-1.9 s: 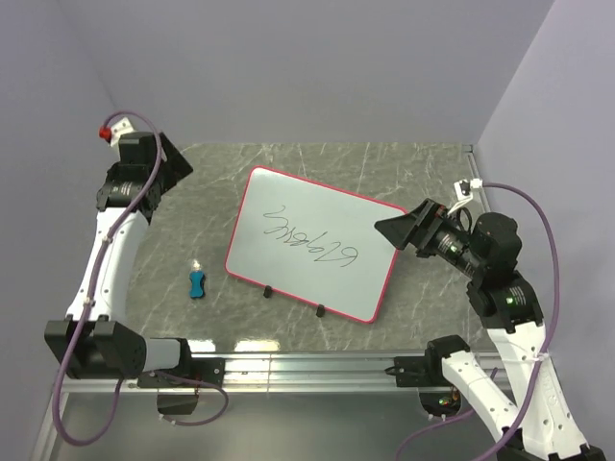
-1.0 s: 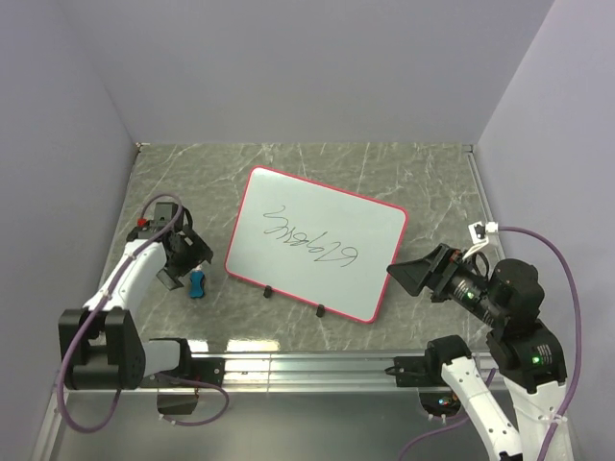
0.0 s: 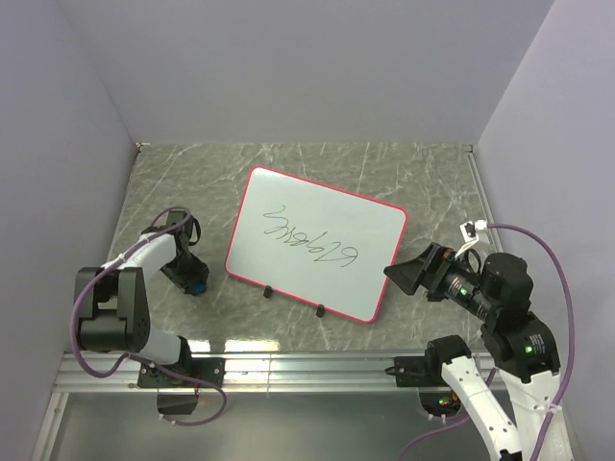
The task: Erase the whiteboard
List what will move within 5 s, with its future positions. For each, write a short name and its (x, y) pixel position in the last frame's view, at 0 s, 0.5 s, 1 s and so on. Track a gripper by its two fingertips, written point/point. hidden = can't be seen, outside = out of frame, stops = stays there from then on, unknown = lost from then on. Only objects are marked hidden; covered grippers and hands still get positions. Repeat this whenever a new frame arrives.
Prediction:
red-framed whiteboard: (315, 243) (315, 243) (315, 243) (315, 243) (315, 242) (317, 240) (320, 236) (326, 227) (328, 224) (330, 222) (334, 219)
blue and black eraser: (196, 283) (201, 252) (277, 245) (310, 239) (329, 248) (347, 256) (338, 255) (277, 237) (313, 237) (314, 221) (359, 220)
robot's left gripper: (194, 292)/(203, 283) (197, 260)/(207, 252) (269, 259)/(281, 256) (302, 248)/(314, 246) (318, 256)/(330, 256) (347, 269)/(358, 270) (340, 262)/(351, 261) (264, 247)/(274, 246) (338, 250)/(349, 251) (306, 227)/(316, 225) (350, 227)/(360, 229)
robot's right gripper: (387, 266)/(409, 271) (382, 249)/(407, 257) (386, 241)/(411, 253) (375, 255)/(389, 263) (375, 253)/(379, 255) stops

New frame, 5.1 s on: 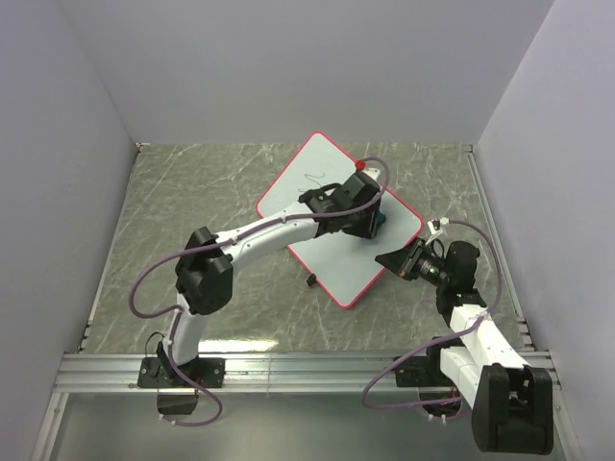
red-framed whiteboard: (335, 218) (337, 217) (340, 215) (343, 213) (343, 213) (343, 211) (342, 207) (341, 204) (340, 201) stops
blue and black eraser: (375, 222) (303, 200) (294, 212) (341, 217) (303, 193) (324, 195) (329, 191) (321, 186) (312, 180) (305, 173) (308, 161)
robot's left gripper: (363, 229)/(373, 231) (300, 208)/(310, 207) (294, 218)/(304, 219) (334, 222)/(344, 223) (296, 198)/(306, 198) (331, 206)/(341, 208) (299, 195)/(309, 195) (302, 192)/(311, 193) (338, 195)/(347, 196) (288, 194)/(296, 194) (338, 170)/(346, 171)
robot's right gripper: (377, 257)/(377, 257) (376, 257)/(377, 257) (375, 257)/(375, 257) (376, 257)/(376, 258) (375, 257)/(376, 257) (375, 257)/(376, 257) (373, 247)/(374, 247) (373, 242)/(373, 243) (373, 239)/(374, 239) stops

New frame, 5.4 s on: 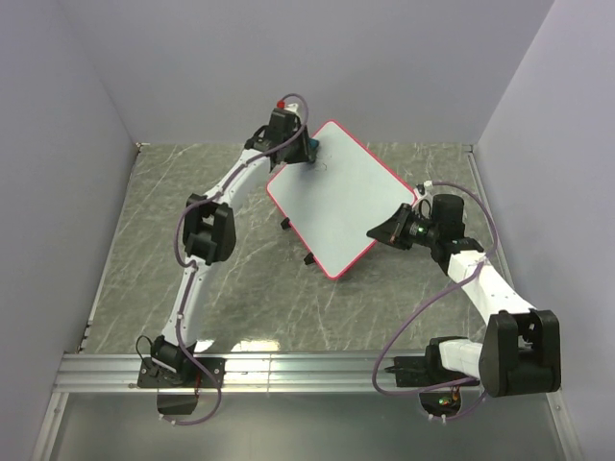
blue and black eraser: (311, 151) (302, 155) (296, 159) (301, 161) (319, 161) (323, 161) (322, 159) (312, 150) (309, 149) (319, 146) (302, 149)
robot's left gripper: (307, 160)/(315, 159) (315, 167)/(324, 168) (318, 161)/(327, 162) (298, 165)/(307, 167) (321, 168)/(329, 171) (312, 167)/(325, 170) (316, 164)/(324, 165) (303, 155)/(312, 156) (306, 155)/(314, 156) (323, 151)/(332, 153) (295, 152)/(304, 153)

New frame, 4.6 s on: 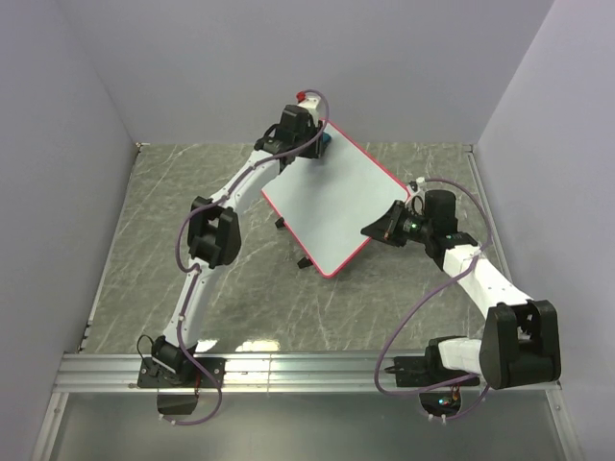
blue and black eraser: (322, 145) (294, 151) (266, 159) (243, 150) (226, 171) (214, 180) (213, 188) (226, 231) (244, 245) (254, 250) (254, 250)
robot's left gripper: (315, 149)/(324, 151) (291, 155)/(299, 155) (265, 165)/(273, 163) (240, 158)/(249, 155) (221, 180)/(231, 177) (208, 190)/(219, 187) (205, 195)/(216, 192) (213, 240)/(226, 236) (222, 245)/(252, 237) (234, 167)/(265, 163) (233, 200)/(264, 197)
robot's right gripper: (363, 234)/(363, 234) (362, 234)/(362, 234) (361, 239)/(361, 239) (367, 238)/(368, 238) (369, 234)/(370, 235) (373, 243)/(374, 244) (367, 244)/(383, 253) (387, 234)/(410, 245) (395, 252)/(417, 261) (397, 252)/(422, 256) (399, 254)/(425, 260)

